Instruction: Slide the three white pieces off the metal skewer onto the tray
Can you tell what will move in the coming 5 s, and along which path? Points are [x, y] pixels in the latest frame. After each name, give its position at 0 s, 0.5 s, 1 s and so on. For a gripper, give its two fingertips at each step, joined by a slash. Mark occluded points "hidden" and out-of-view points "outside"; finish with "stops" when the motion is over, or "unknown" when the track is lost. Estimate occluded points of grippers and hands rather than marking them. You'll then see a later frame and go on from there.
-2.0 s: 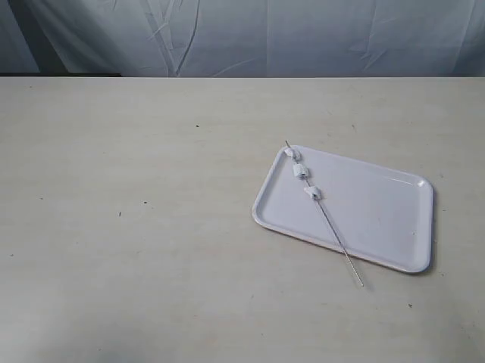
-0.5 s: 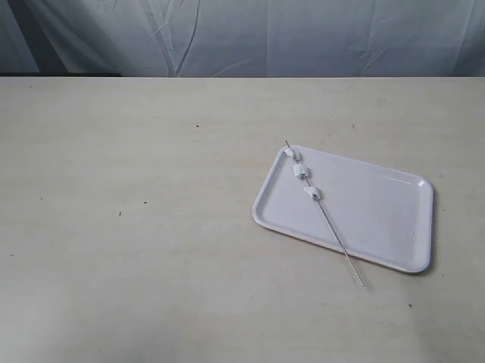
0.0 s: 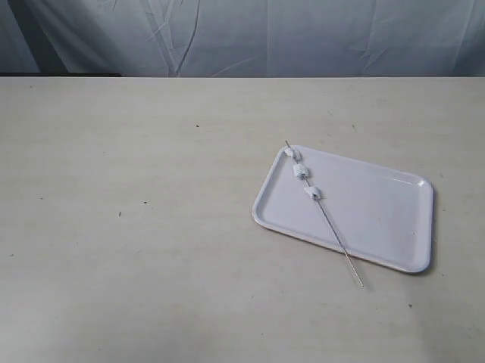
robot's left gripper: outside outside outside outside [170, 84]/[185, 80] [237, 155]/[259, 158] [245, 143]/[277, 140] [242, 157]/[273, 155] stops
robot's right gripper: outside outside outside outside [420, 51]/[420, 51] [346, 154]/[373, 159] [331, 218]/[356, 218] [301, 230]/[326, 227] [308, 239]/[327, 235] [306, 239]/[320, 237] [307, 235]/[308, 234]

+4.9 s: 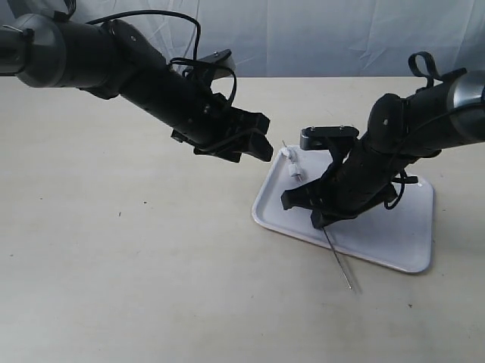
metal skewer: [317, 213] [341, 201] [381, 180] [407, 206] [409, 223] [410, 221] [413, 223] [416, 224] [413, 221] [411, 220] [408, 218]
white piece: [288, 153] [305, 132] [334, 96] [354, 106] [358, 121] [360, 120] [364, 122] [367, 125] [365, 124] [363, 119] [362, 115]
white piece: [296, 170] [315, 151] [346, 120] [365, 131] [371, 148] [371, 146] [376, 149] [378, 152] [376, 151] [375, 145] [373, 141]
white piece: hidden hidden [370, 143] [384, 167] [389, 185] [390, 183] [394, 186] [396, 189] [394, 187] [392, 183] [390, 181]
robot's left gripper: [242, 158]/[273, 156] [237, 142]/[268, 139] [276, 108]/[304, 90] [330, 123]/[357, 99] [340, 139]/[369, 117] [351, 133]/[381, 112] [352, 125]/[382, 102] [369, 123]/[389, 108] [347, 138]/[369, 124] [350, 127]/[380, 110] [361, 122]/[389, 105]
robot's right gripper: [307, 235]/[308, 234] [311, 225]/[312, 225] [357, 188]/[358, 188] [396, 217]/[397, 217] [394, 232]/[395, 232] [395, 229]/[396, 229] [400, 227]/[401, 226] [402, 239]/[403, 239] [402, 237]/[403, 237] [396, 235]/[398, 234] [393, 230]/[394, 230]

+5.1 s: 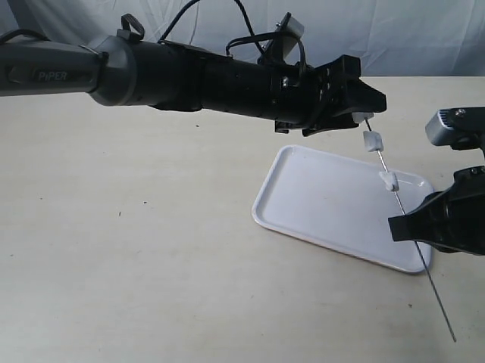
metal skewer: [407, 218] [407, 216] [408, 215] [408, 215] [407, 217] [402, 218] [396, 218] [395, 214] [390, 252] [419, 210] [428, 203]
white piece: [362, 114] [367, 111] [370, 111] [374, 111] [375, 112] [376, 112] [376, 110] [382, 105] [352, 159] [345, 192] [344, 199]
white piece: [373, 141] [377, 138] [379, 139] [381, 141] [382, 143] [382, 145] [380, 143] [383, 141] [370, 188] [396, 135] [403, 126]
white piece: [390, 181] [392, 179] [394, 181] [396, 184] [395, 187] [393, 188] [388, 188] [389, 186] [383, 234] [410, 185] [418, 176]
robot's left gripper: [362, 121]/[390, 104] [371, 123]/[398, 105] [374, 122]/[398, 107] [377, 118]/[390, 110] [380, 115]/[384, 113] [378, 112]/[381, 110] [378, 112]/[381, 110] [386, 101]/[389, 99] [369, 83]/[380, 77] [328, 127]/[328, 127] [335, 135]/[357, 126]
robot's right gripper: [393, 230]/[394, 230] [393, 230]/[394, 229] [394, 233]/[396, 233] [394, 235]/[396, 235] [395, 239]/[396, 239] [394, 248]/[396, 248] [378, 248]/[380, 248] [380, 247]/[382, 247] [382, 291]/[383, 290] [414, 236]/[415, 235] [420, 239]/[421, 239]

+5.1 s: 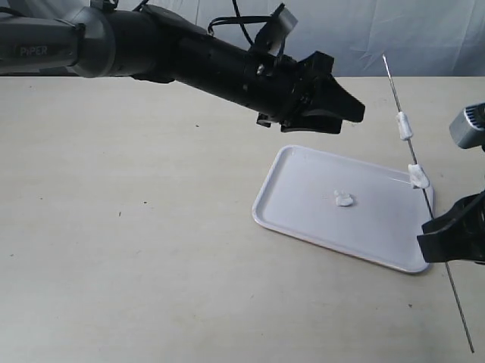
metal skewer: [428, 203] [447, 195] [439, 204] [435, 208] [431, 210] [426, 207] [422, 200] [421, 195] [420, 190] [419, 197] [418, 219]
white piece: [404, 126] [427, 118] [415, 129] [408, 131] [402, 132] [398, 129] [398, 121] [400, 116] [402, 111] [407, 95] [393, 82]
white piece: [418, 176] [439, 169] [427, 173] [422, 175] [417, 175] [412, 172] [410, 166] [411, 162] [411, 158] [413, 167] [411, 201]
robot's left gripper: [347, 127]/[370, 114] [379, 105]/[397, 87] [420, 130]/[446, 114] [401, 134]/[429, 123] [376, 119]/[401, 111] [386, 129]/[408, 120] [397, 114]/[418, 103] [399, 119]/[416, 110] [403, 117]/[405, 115] [408, 98]/[410, 97] [394, 86]/[395, 85]
robot's right gripper: [420, 238]/[421, 238] [437, 232]/[438, 232] [429, 234]/[430, 233] [429, 233]/[431, 233] [420, 234]/[422, 234] [416, 230]/[417, 230] [412, 224]/[413, 224] [410, 218]/[411, 218] [409, 217]/[411, 217] [404, 229]/[405, 228] [405, 262]/[406, 262]

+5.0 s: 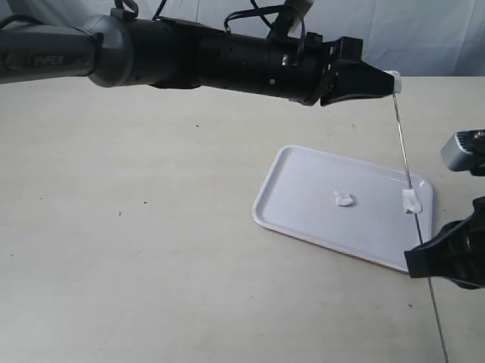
metal skewer: [418, 219] [419, 229] [418, 221] [421, 209] [432, 189] [443, 168] [444, 155] [429, 154] [417, 153] [416, 153] [413, 153]
white piece: [393, 82] [335, 104] [312, 174] [315, 189] [315, 192] [315, 195] stops
white piece: [411, 201] [411, 206] [410, 192] [415, 182] [427, 165] [440, 148] [442, 137] [429, 135] [418, 133] [417, 134] [414, 136]
robot's left gripper: [394, 86]/[395, 85] [329, 115]/[331, 115] [313, 194]/[315, 194] [311, 189]/[323, 190] [338, 159]/[348, 153] [359, 135]/[369, 128] [400, 131]/[412, 126] [416, 153]/[432, 151] [391, 136]/[405, 133] [392, 133]/[407, 130] [395, 128]/[410, 123]
robot's right gripper: [405, 262]/[406, 262] [410, 266]/[411, 266] [405, 253]/[406, 253] [406, 245]/[407, 245] [412, 223]/[413, 223] [421, 212]/[423, 212] [430, 202]/[431, 202] [413, 210]/[414, 210] [401, 198]/[402, 198] stops

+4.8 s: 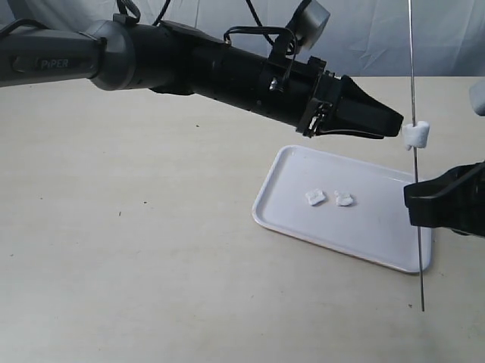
metal skewer: [415, 152] [410, 155] [408, 154] [409, 150] [411, 147] [411, 197] [403, 219] [414, 214] [417, 178] [404, 170] [389, 194]
white piece: [416, 135] [410, 138] [409, 136] [411, 133] [415, 130] [420, 102] [364, 67] [323, 128] [309, 176] [306, 184] [306, 184]
robot's left gripper: [392, 133]/[407, 129] [401, 129]/[416, 124] [406, 140]/[419, 138] [408, 141]/[414, 140] [413, 135]/[415, 135] [419, 107]/[420, 107] [361, 70]/[362, 69] [322, 123]/[323, 123] [312, 189]/[314, 189] [304, 184]/[319, 188] [282, 102]/[297, 103]
robot's right gripper: [401, 197]/[403, 197] [397, 195]/[398, 195] [394, 193]/[395, 193] [392, 192]/[393, 192] [392, 192]/[393, 192] [389, 241]/[391, 241] [387, 254]/[388, 254] [395, 245]/[396, 245] [409, 201]/[410, 201] [393, 192]/[395, 192] [379, 223]/[380, 222]

